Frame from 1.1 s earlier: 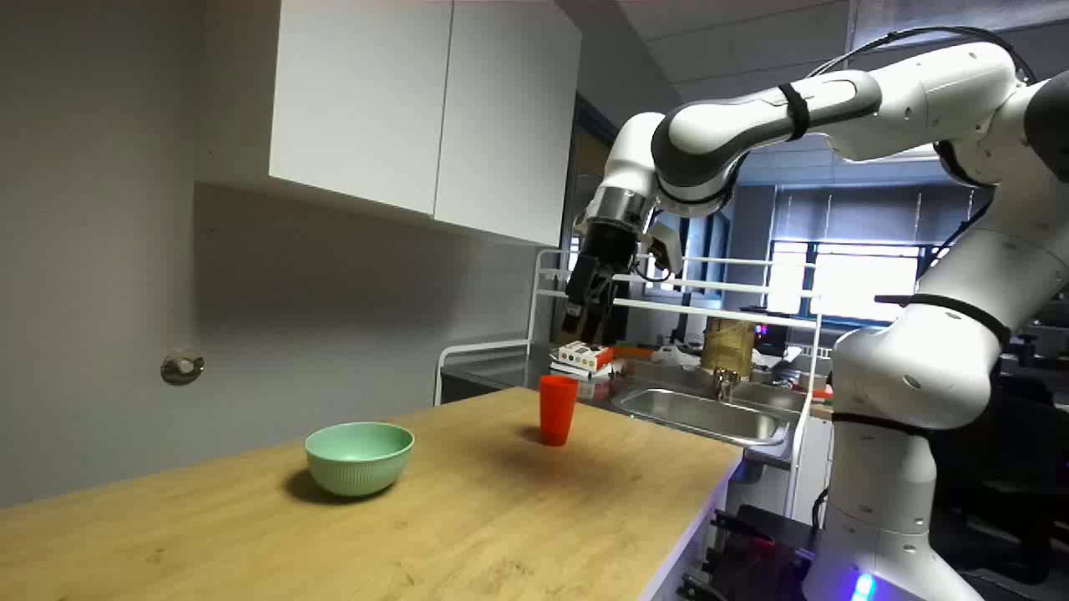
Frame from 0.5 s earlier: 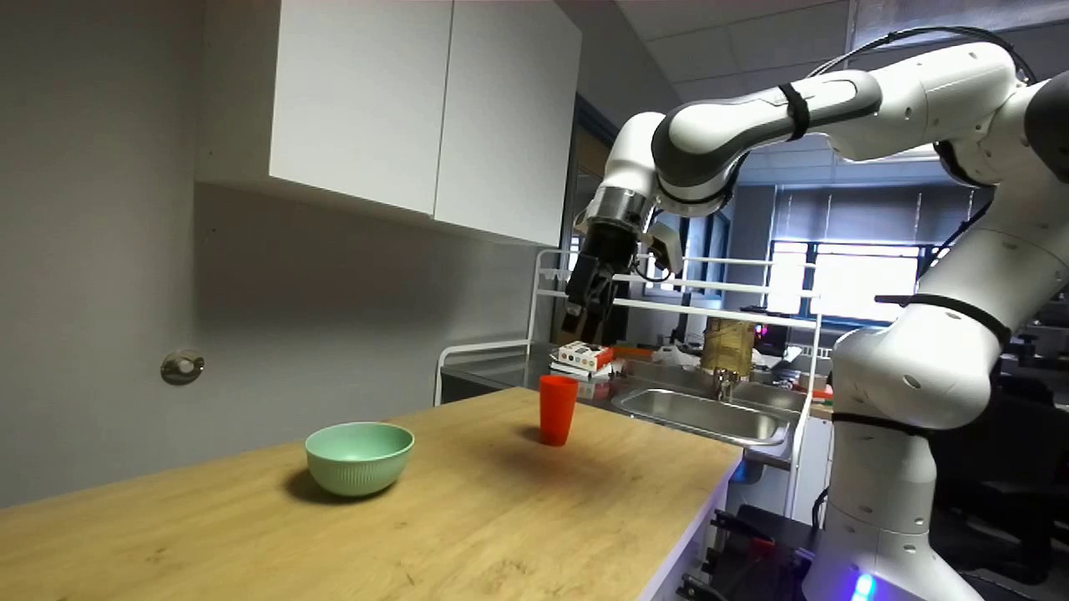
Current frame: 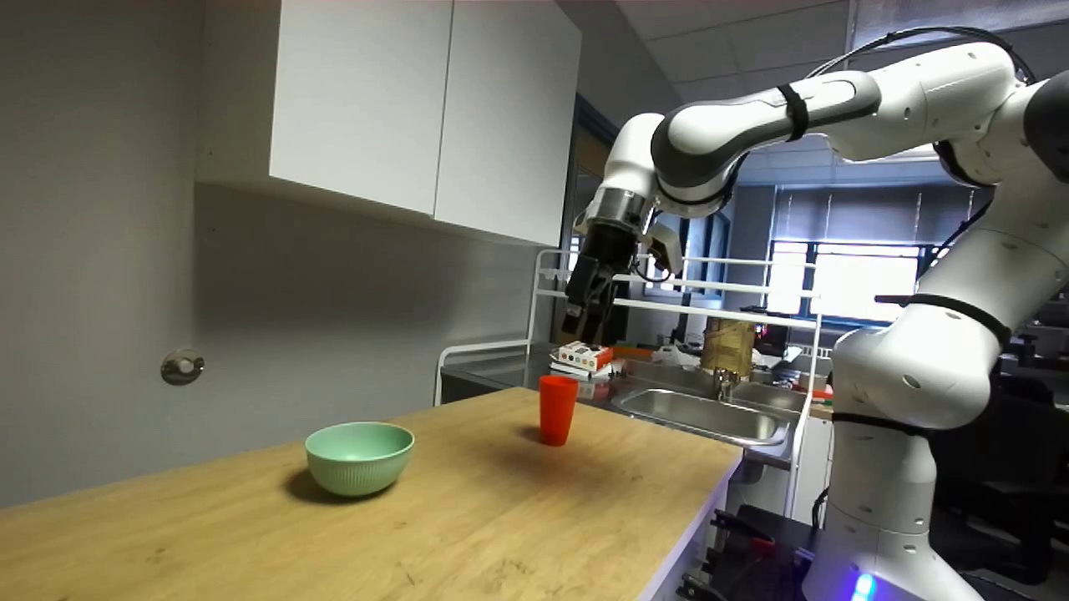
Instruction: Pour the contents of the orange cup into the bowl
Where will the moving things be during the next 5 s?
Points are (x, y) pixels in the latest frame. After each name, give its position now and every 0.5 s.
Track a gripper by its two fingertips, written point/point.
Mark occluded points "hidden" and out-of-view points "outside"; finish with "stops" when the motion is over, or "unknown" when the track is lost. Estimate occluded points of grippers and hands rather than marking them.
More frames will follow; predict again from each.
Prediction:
gripper: (584, 342)/(568, 333) (572, 338)/(551, 330) (566, 325)/(537, 317) (577, 340)/(544, 333) (587, 375)/(553, 369) (581, 376)/(547, 369) (574, 367)/(540, 358) (575, 376)/(540, 366) (587, 388)/(551, 378) (594, 399)/(558, 390) (583, 401)/(567, 398)

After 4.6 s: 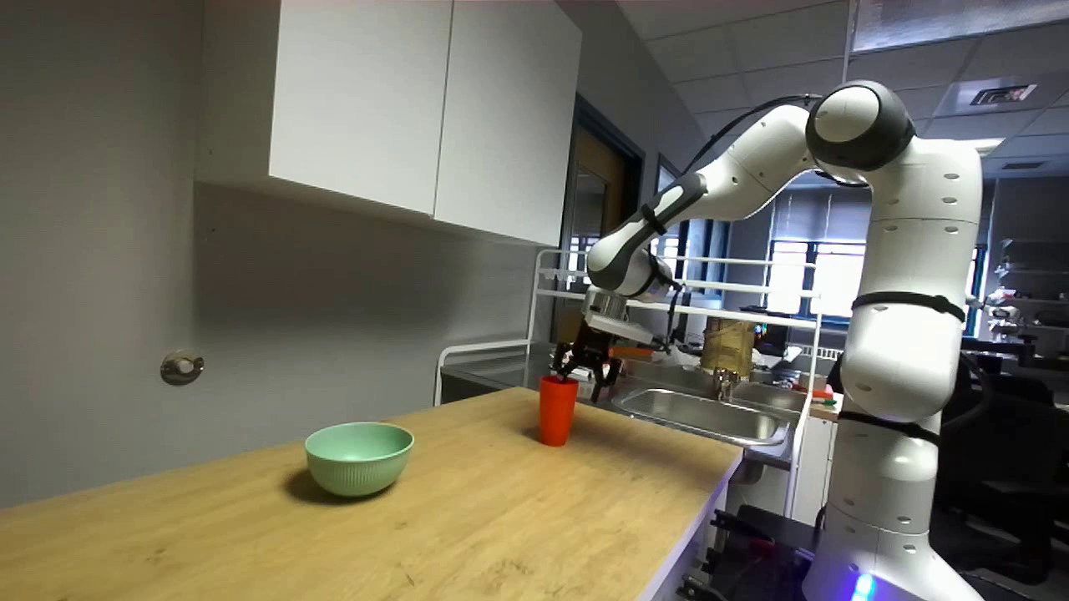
orange cup: (556, 409) (554, 408) (537, 394) (506, 367) (482, 359) (453, 364) (421, 368) (389, 361) (381, 361) hidden hidden
gripper: (592, 400)/(560, 392) (580, 401)/(569, 399) (558, 389)/(556, 389) (525, 354)/(523, 354) (500, 340)/(498, 340) (479, 352)/(477, 353) (440, 345)/(438, 347) (410, 341)/(408, 343) (406, 330)/(405, 332) (402, 309)/(401, 311) (399, 295)/(398, 297)

